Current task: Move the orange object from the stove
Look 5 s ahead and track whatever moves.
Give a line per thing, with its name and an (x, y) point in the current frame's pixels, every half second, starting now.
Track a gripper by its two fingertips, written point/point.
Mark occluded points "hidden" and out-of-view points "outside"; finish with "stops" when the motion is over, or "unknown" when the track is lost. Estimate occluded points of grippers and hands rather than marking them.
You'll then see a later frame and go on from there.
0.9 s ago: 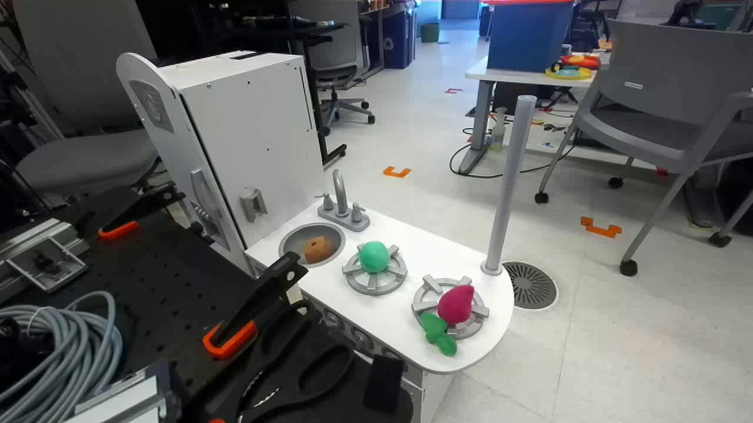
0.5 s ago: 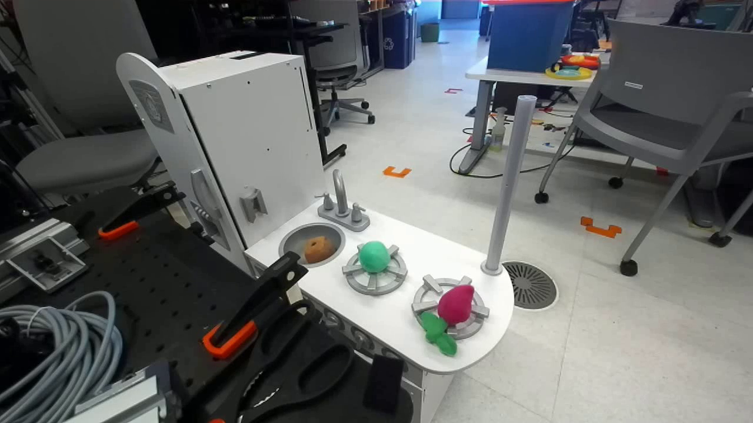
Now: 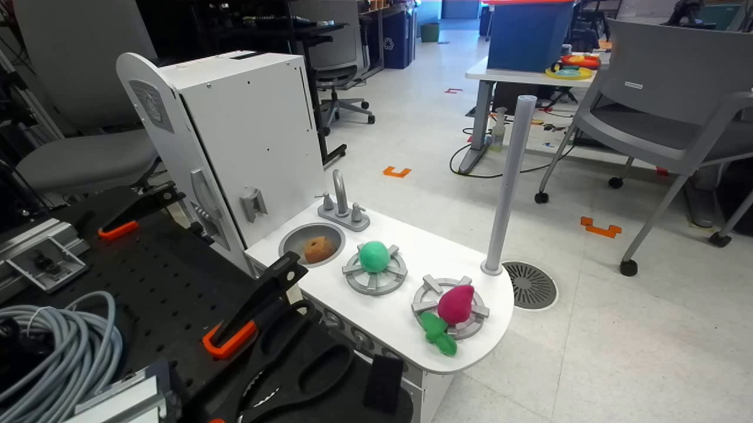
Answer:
magenta plush radish with green leaves: (448, 317) (448, 317) (448, 317) (448, 317) (448, 317) (446, 318) (443, 320) (440, 321) (414, 327) (393, 325) (391, 321)
black two-finger gripper: outside outside outside (451, 194)/(535, 216) (457, 258)/(529, 282) (455, 293)/(511, 313) (447, 297)/(486, 310) (439, 301)/(461, 308) (413, 305)/(428, 310) (390, 301)/(406, 306) (387, 296)/(402, 300)

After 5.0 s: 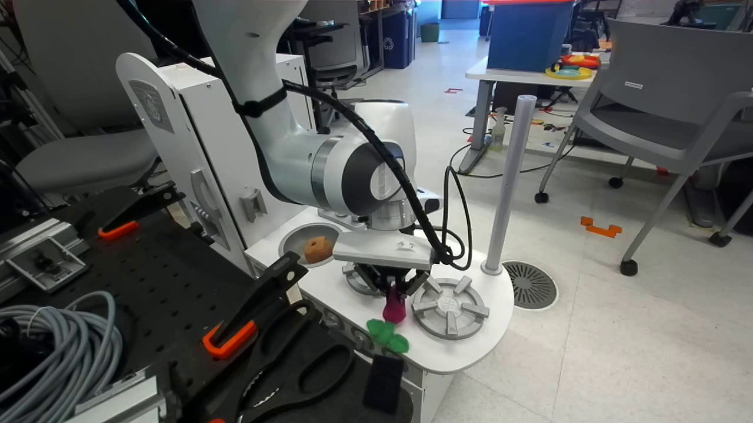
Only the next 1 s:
black two-finger gripper: (387, 296)/(402, 300) (389, 305)/(419, 306) (385, 299)/(433, 300)

